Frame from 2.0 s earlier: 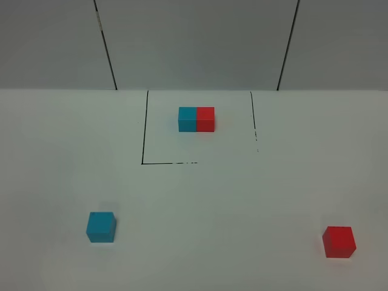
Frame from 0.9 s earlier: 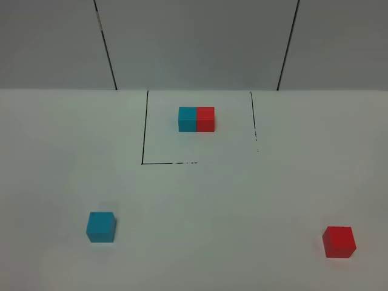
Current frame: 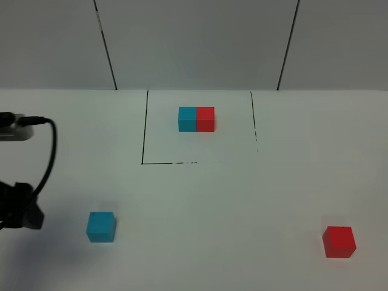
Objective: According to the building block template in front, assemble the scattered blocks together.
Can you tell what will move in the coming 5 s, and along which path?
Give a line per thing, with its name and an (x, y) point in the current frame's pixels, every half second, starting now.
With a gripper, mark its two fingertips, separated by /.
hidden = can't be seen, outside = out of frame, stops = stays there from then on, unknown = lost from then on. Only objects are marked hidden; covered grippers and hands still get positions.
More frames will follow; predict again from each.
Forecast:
blue cube: (101, 227) (101, 227) (101, 227) (101, 227) (101, 227) (101, 227) (101, 228) (92, 232) (83, 223) (98, 217) (126, 200)
left gripper: (0, 227)/(38, 228) (45, 226)/(95, 229) (63, 223)/(112, 222) (73, 228)/(120, 227) (74, 230)/(120, 231) (75, 232)/(120, 234) (76, 236)/(119, 238) (78, 239)/(105, 242) (75, 218)/(92, 234) (95, 211)/(100, 235) (124, 195)/(124, 219)

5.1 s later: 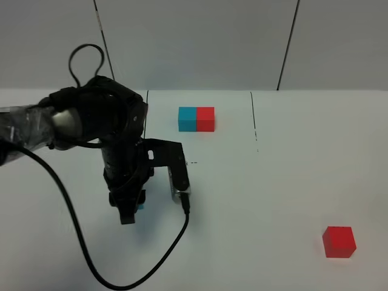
blue cube: (130, 198) (174, 205) (184, 201) (191, 198) stops
left gripper: (129, 193)/(129, 216) (174, 199)/(173, 223) (184, 195)/(184, 218) (191, 191)/(190, 215) (190, 185)/(188, 217) (186, 179)/(184, 219) (125, 166)/(137, 199) (64, 153)/(90, 178) (3, 141)/(42, 158) outside outside

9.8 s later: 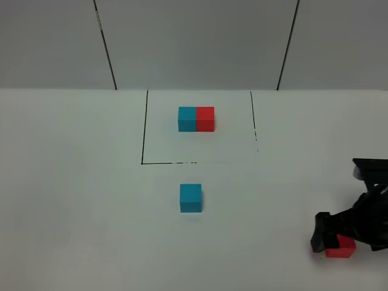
red cube: (339, 242) (339, 242) (339, 241) (337, 235) (303, 182) (247, 184) (227, 194) (226, 195) (218, 196) (212, 198) (211, 198)
right gripper: (316, 251)/(373, 249) (304, 251)/(361, 247) (310, 258)/(362, 254) (323, 252)/(349, 248) (299, 203)/(310, 177) (255, 207)/(252, 179) (238, 212)/(234, 187) (235, 211)/(232, 188) (228, 213)/(226, 190) (223, 214)/(221, 191) (222, 214)/(220, 191)

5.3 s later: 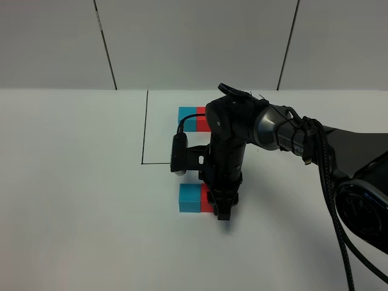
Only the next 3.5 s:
right gripper: (222, 214)/(219, 191) (222, 212)/(221, 175) (239, 145)/(250, 115) outside outside outside outside outside

